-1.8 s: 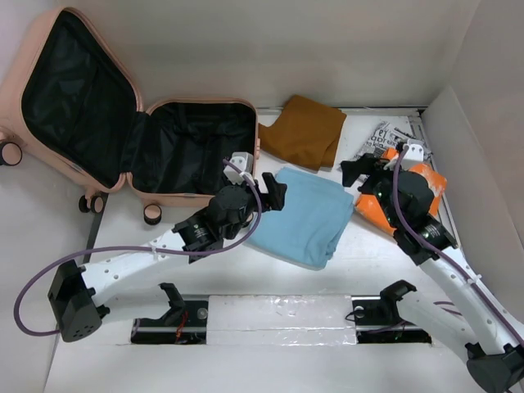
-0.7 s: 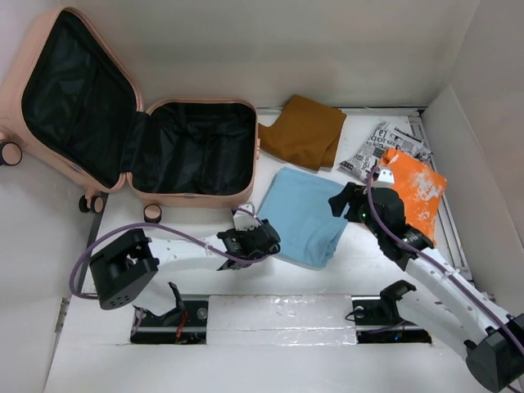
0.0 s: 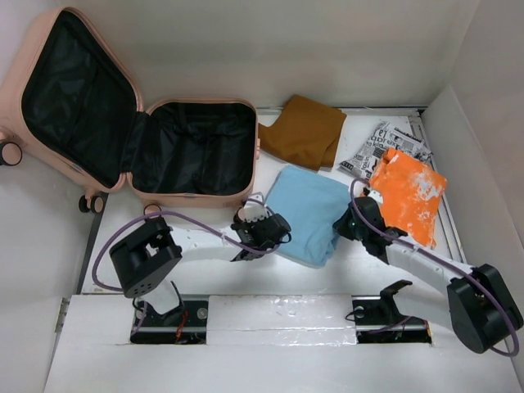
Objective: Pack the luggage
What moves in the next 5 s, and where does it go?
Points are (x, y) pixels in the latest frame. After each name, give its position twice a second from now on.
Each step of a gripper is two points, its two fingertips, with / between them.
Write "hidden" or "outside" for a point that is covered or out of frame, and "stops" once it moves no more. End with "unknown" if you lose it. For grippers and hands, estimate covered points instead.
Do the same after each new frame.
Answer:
light blue folded garment: (307, 215) (309, 213) (310, 212) (309, 210) (306, 209) (286, 187) (252, 158) (207, 153) (186, 156) stops
robot's left gripper: (267, 235)/(272, 233) (257, 219)/(282, 212) (271, 245)/(292, 238) (282, 235)/(295, 227) (278, 223)/(280, 222) (271, 182)/(274, 182) (235, 123)/(237, 123) (166, 127)/(168, 126) (167, 126)/(195, 114) (309, 131)/(310, 131) (286, 161)/(305, 147)
robot's right gripper: (335, 225)/(335, 225) (332, 226)/(341, 232) (329, 212)/(345, 217) (324, 212)/(340, 216) (314, 218)/(330, 219) (315, 199)/(331, 199) (312, 195)/(328, 194) (309, 199)/(325, 198) (309, 197)/(324, 197) (339, 185)/(344, 185) (342, 193)/(355, 194)

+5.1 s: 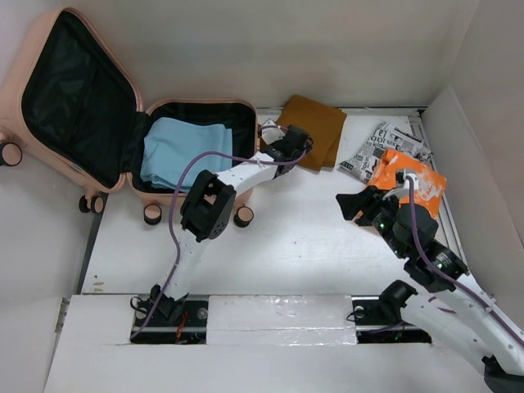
brown folded garment: (305, 133) (305, 133) (307, 133) (309, 131) (258, 130) (201, 144) stops
orange tie-dye garment: (403, 200) (403, 200) (403, 200) (403, 200) (403, 200) (403, 200) (403, 200) (403, 200) (403, 199) (374, 198) (335, 196)
newspaper-print garment: (386, 157) (386, 157) (386, 157) (386, 157) (386, 157) (386, 157) (386, 157) (386, 157) (386, 157) (379, 162) (370, 168)
robot's left gripper: (285, 163)/(303, 147) (288, 157)/(300, 142) (294, 151)/(296, 149) (297, 130)/(299, 130) (219, 106)/(222, 105) (160, 144)/(168, 141) (200, 109)/(227, 103) (334, 209)/(360, 215) (359, 213)/(382, 215) (341, 213)/(343, 213) (273, 178)/(297, 172)
robot's right gripper: (338, 194)/(353, 195) (331, 199)/(345, 199) (330, 201)/(344, 198) (324, 197)/(338, 195) (319, 196)/(332, 193) (324, 200)/(336, 196) (333, 187)/(347, 186) (408, 154)/(422, 158) (363, 176)/(382, 176) (354, 177)/(373, 178) (336, 181)/(354, 181)

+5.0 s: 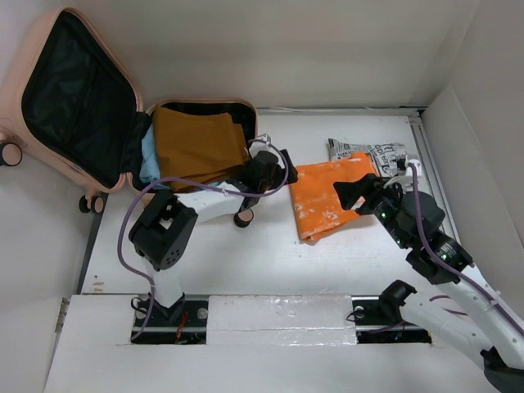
orange tie-dye garment: (334, 196) (334, 196) (337, 194) (322, 162) (229, 122) (192, 140) stops
newspaper-print garment: (370, 168) (370, 168) (372, 167) (369, 169) (369, 170) (369, 170) (369, 170) (369, 170) (363, 174) (342, 184) (338, 187)
robot's left gripper: (273, 178)/(297, 172) (291, 206)/(311, 200) (309, 200)/(312, 199) (315, 152)/(318, 152) (198, 115)/(200, 114) (146, 152)/(167, 138) (270, 119)/(297, 117) (326, 177)/(347, 179) (328, 185)/(330, 185) (287, 197)/(309, 194) (309, 187)/(311, 187)
robot's right gripper: (336, 181)/(354, 181) (332, 183)/(351, 183) (336, 182)/(354, 182) (343, 182)/(361, 181) (346, 182)/(364, 181) (337, 184)/(356, 182) (350, 174)/(363, 174) (355, 176)/(369, 175) (349, 181)/(363, 179) (345, 183)/(360, 182) (341, 184)/(356, 183)

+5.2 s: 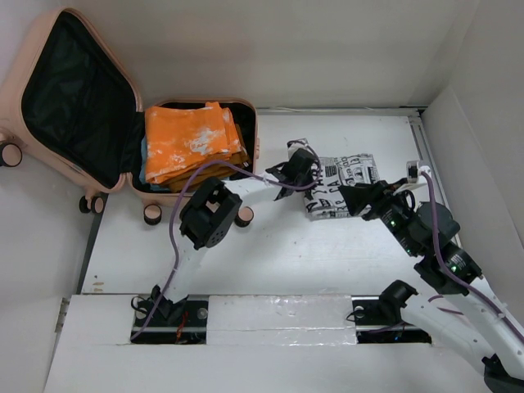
pink hard-shell suitcase: (125, 127) (125, 127) (125, 127) (125, 127) (125, 127) (125, 127) (129, 126) (177, 139) (194, 144) stops
newspaper-print garment: (341, 186) (247, 120) (185, 126) (177, 129) (177, 129) (177, 129) (177, 129) hidden hidden hidden hidden
robot's left gripper: (310, 183)/(313, 182) (254, 111)/(257, 111) (161, 141)/(164, 138) (160, 170)/(170, 159) (75, 166)/(87, 140) (45, 162)/(57, 141) (52, 144)/(53, 142) (163, 169)/(180, 164) (182, 133)/(211, 128) (114, 112)/(128, 96) (121, 133)/(131, 120)
robot's right gripper: (340, 185)/(355, 183) (342, 184)/(356, 182) (340, 185)/(353, 182) (334, 187)/(348, 182) (320, 197)/(323, 196) (312, 204)/(322, 199) (307, 206)/(316, 200) (304, 204)/(314, 199) (303, 195)/(303, 195) (285, 172)/(285, 172) (272, 158)/(272, 158)

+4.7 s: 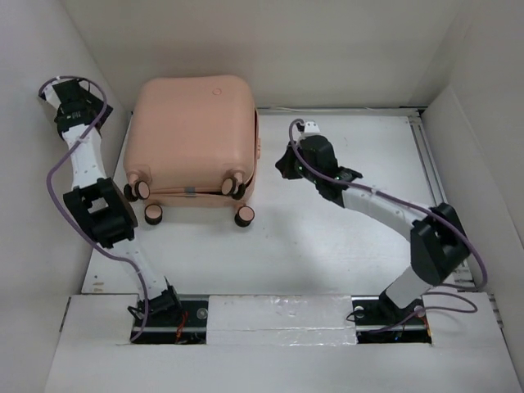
pink hard-shell suitcase: (194, 144) (200, 145) (233, 150) (256, 156) (261, 158) (268, 163) (273, 172) (275, 178) (272, 177) (265, 170) (260, 165)
robot's left gripper: (95, 128)/(107, 112) (123, 134)/(134, 122) (174, 116)/(186, 106) (195, 131)/(209, 121) (186, 147)/(196, 136) (202, 211)/(216, 203) (206, 149)/(221, 137) (178, 104)/(190, 89) (195, 162)/(206, 149) (181, 195)/(189, 184) (191, 204)/(198, 197)
robot's right gripper: (278, 163)/(278, 163) (273, 159)/(273, 159) (321, 159)/(321, 159) (336, 158)/(336, 158) (325, 168)/(325, 168) (313, 125)/(320, 126) (318, 92)/(342, 95) (360, 149)/(360, 149) (344, 197)/(344, 197) (323, 145)/(323, 145) (308, 106)/(321, 106)

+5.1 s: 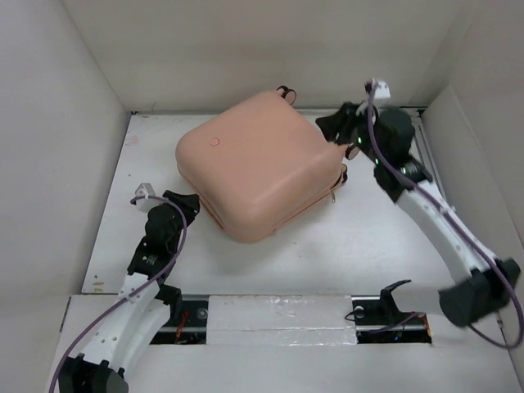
pink hard-shell suitcase: (260, 165) (260, 165) (261, 164) (263, 162) (276, 163) (278, 164) (278, 165) (278, 165) (278, 165) (279, 165) (287, 163)
robot's left gripper: (189, 203)/(196, 196) (206, 220)/(213, 213) (210, 213)/(215, 210) (212, 210)/(216, 207) (237, 220)/(241, 218) (237, 223)/(241, 221) (239, 226)/(242, 223) (239, 225)/(243, 223) (239, 225)/(243, 223) (240, 224)/(244, 222) (243, 221)/(247, 219)
robot's right gripper: (316, 120)/(324, 119) (283, 236)/(291, 229) (269, 233)/(278, 227) (276, 226)/(276, 226) (298, 222)/(300, 221) (296, 227)/(307, 225) (305, 236)/(316, 232) (307, 225)/(316, 221) (300, 231)/(306, 226) (301, 229)/(301, 229) (283, 250)/(283, 250)

